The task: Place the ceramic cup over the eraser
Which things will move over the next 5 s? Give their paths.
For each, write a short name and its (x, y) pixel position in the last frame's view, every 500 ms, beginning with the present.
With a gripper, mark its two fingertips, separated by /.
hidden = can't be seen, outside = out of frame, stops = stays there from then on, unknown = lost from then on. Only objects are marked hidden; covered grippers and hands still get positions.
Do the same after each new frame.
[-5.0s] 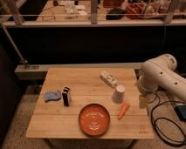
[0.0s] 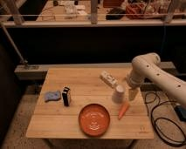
robot gripper: (131, 100)/(127, 91) (130, 100)/(126, 91) (129, 100)/(125, 90) (128, 100)/(124, 90) (128, 99)/(123, 90) (127, 99)/(121, 90) (126, 99)/(120, 90) (125, 98)/(119, 90) (124, 98)/(118, 90) (123, 98)/(117, 90) (122, 98)/(116, 90)

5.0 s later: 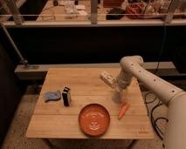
white ceramic cup: (119, 94) (117, 93) (116, 92) (115, 91) (114, 90) (113, 89) (111, 87) (110, 86) (109, 85) (108, 84) (107, 83)
robot gripper: (122, 98)/(116, 90) (121, 96)/(115, 89) (120, 95)/(113, 88) (119, 94)/(112, 87) (118, 92)/(111, 86) (117, 91)/(109, 85) (115, 90)/(108, 84) (114, 88)/(107, 83) (113, 87)/(105, 82) (112, 85)/(104, 81) (111, 84)/(103, 80)

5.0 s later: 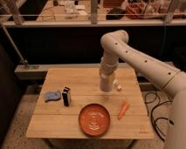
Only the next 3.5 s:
white ceramic cup: (107, 83) (101, 83) (96, 84) (91, 84) (86, 84) (81, 85) (75, 85) (70, 86)
robot gripper: (111, 84)/(103, 80) (106, 84)/(97, 80) (101, 84)/(92, 81) (96, 85)/(86, 81) (91, 85)/(81, 82) (86, 85)/(75, 82) (81, 85)/(70, 83) (76, 85)/(65, 83)

